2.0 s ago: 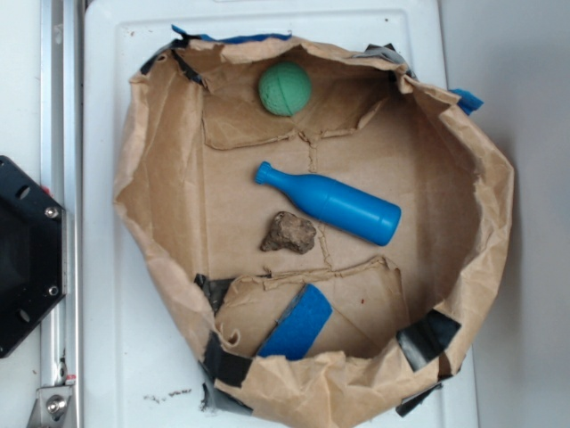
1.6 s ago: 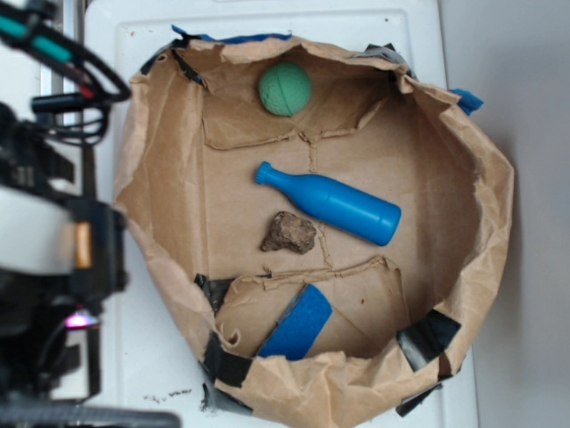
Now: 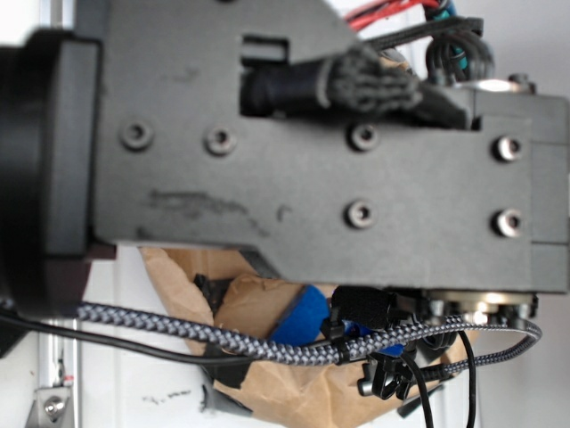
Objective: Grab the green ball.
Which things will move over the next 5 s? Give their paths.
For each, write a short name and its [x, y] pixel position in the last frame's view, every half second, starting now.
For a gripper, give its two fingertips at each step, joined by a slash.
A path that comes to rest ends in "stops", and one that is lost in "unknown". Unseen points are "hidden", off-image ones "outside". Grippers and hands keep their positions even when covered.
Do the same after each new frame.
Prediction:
black robot gripper: [392, 147]/[387, 276] [360, 149]/[355, 274] [328, 150]/[323, 271] [296, 151]/[291, 268] [289, 152]/[285, 267] [289, 152]/[285, 267] [236, 137]/[233, 253] [246, 129]/[242, 232] [266, 129]/[261, 227] [275, 129]/[271, 227] [285, 129]/[281, 227]

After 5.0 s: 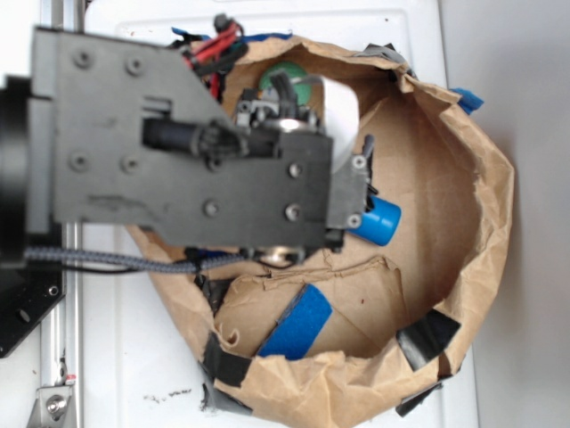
black robot gripper: [285, 129]/[281, 227] [321, 132]/[311, 222] [330, 125]/[315, 208] [320, 103]/[306, 184] [325, 80]/[313, 160] [299, 80]/[287, 160] [294, 79]/[281, 159] [294, 78]/[279, 153] [293, 78]/[277, 144] [292, 78]/[276, 135] [286, 99]/[265, 149]

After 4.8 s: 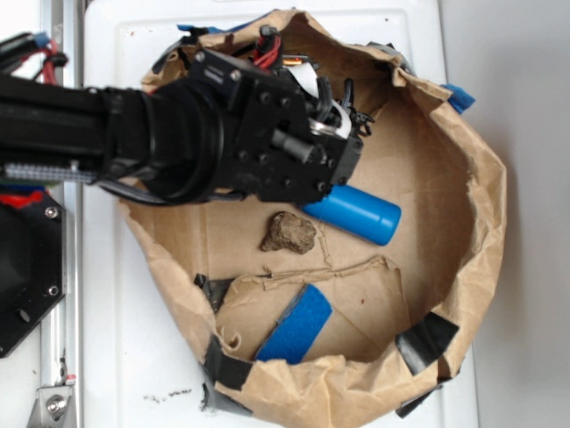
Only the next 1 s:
black robot gripper: [292, 78]/[274, 129] [277, 129]/[252, 179] [262, 180]/[230, 230]

